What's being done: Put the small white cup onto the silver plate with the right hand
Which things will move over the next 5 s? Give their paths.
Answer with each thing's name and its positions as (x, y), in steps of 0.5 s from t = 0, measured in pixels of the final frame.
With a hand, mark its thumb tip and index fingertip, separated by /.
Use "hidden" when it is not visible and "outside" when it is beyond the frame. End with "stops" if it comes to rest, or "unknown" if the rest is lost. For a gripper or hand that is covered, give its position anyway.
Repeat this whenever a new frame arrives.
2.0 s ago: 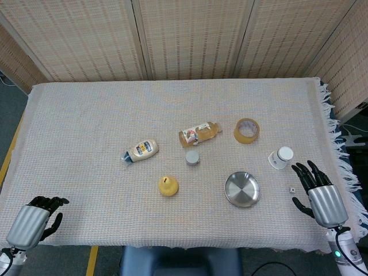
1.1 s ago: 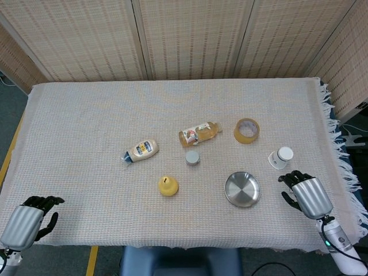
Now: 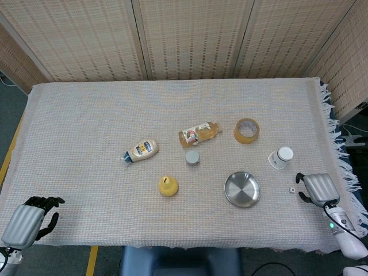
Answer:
small white die: (292, 190) (292, 190) (292, 190) (292, 190) (292, 190) (292, 190) hidden (293, 189) (292, 189) (287, 189) (266, 186)
right robot hand: (300, 193)/(297, 182) (296, 196)/(295, 186) (298, 194)/(296, 186) (293, 195)/(291, 186) (292, 194)/(290, 186) (292, 193)/(291, 187) (293, 193)/(293, 187) (295, 193)/(293, 185) (294, 193)/(292, 186) (288, 193)/(287, 186) (267, 190)/(266, 183)

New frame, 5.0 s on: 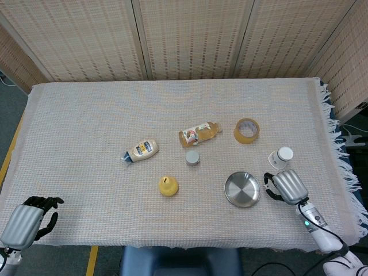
small white die: (266, 186) (250, 191) (249, 191) (249, 191) (249, 191) (249, 191) (249, 191) (249, 191) hidden hidden hidden
small white cup: (281, 158) (281, 158) (281, 158) (281, 158) (281, 158) (281, 158) (283, 158) (264, 168) (250, 186) (248, 187) (245, 182)
right robot hand: (267, 190)/(266, 183) (256, 195)/(252, 185) (258, 181)/(252, 170) (279, 171)/(272, 145) (281, 165)/(275, 145) (281, 163)/(276, 147) (280, 161)/(278, 152) (262, 171)/(261, 163) (249, 189)/(247, 182) (244, 191)/(241, 185) (240, 183)/(238, 177)

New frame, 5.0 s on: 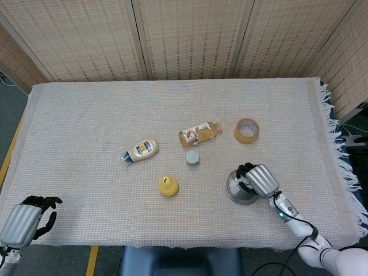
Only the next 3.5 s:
small white cup: (245, 182) (240, 192) (247, 183) (244, 188) (248, 184) (249, 184) (264, 176) (275, 179)
silver plate: (243, 187) (239, 195) (244, 188) (242, 192) (245, 189) stops
right robot hand: (240, 183)/(238, 177) (233, 196)/(231, 190) (241, 185)/(239, 179) (237, 191)/(236, 187) (240, 187)/(239, 183) (240, 186)/(240, 182) (255, 178)/(255, 173) (267, 180)/(263, 167)

